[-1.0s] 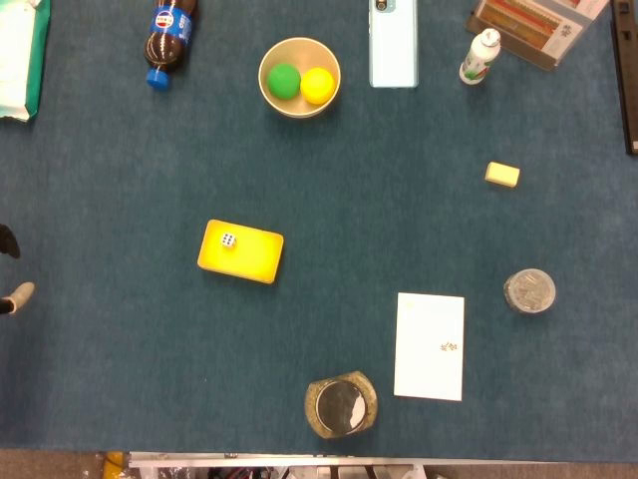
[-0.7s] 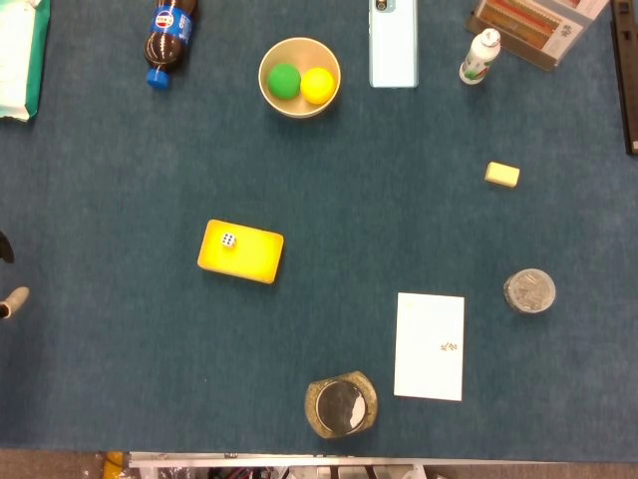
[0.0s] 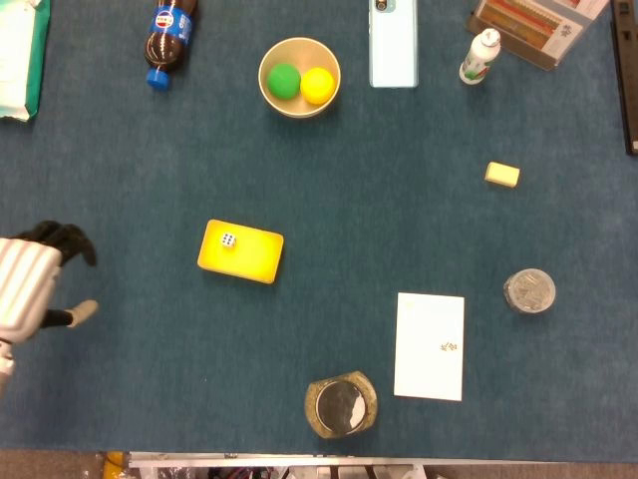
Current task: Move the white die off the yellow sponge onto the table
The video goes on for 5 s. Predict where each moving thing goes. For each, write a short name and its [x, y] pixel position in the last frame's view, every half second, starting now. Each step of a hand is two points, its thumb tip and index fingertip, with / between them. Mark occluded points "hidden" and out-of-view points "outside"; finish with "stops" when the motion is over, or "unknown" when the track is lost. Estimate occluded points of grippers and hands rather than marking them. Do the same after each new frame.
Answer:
white die: [228, 241] [228, 241] [228, 241] [228, 241] [228, 241] [228, 241] [228, 241] [230, 242] [213, 238] [166, 220] [142, 185]
left robot hand: [94, 304]/[94, 262] [182, 296]/[190, 254] [226, 290]/[237, 250] [244, 261]/[254, 233] [236, 249]/[245, 231] [230, 249]/[242, 229] [225, 248]/[236, 230] [224, 248]/[233, 234] [208, 245]/[215, 229] [162, 229]/[166, 211] [138, 196]/[139, 175]

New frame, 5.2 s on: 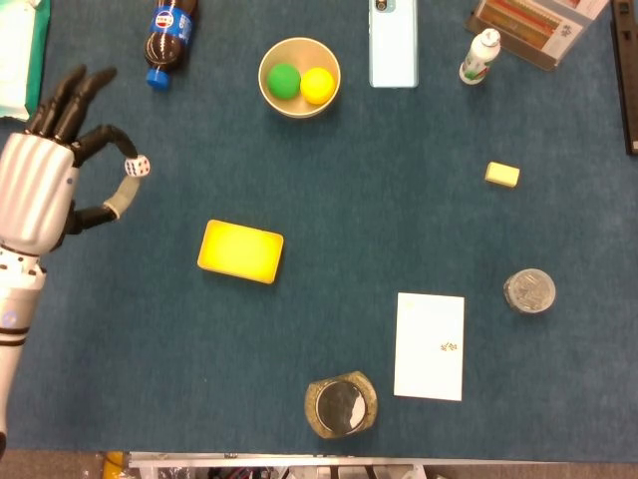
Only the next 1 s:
white die: [138, 167] [128, 242] [136, 262]
left robot hand: [134, 179]/[134, 156] [96, 220]/[100, 155] [104, 233]/[111, 181]

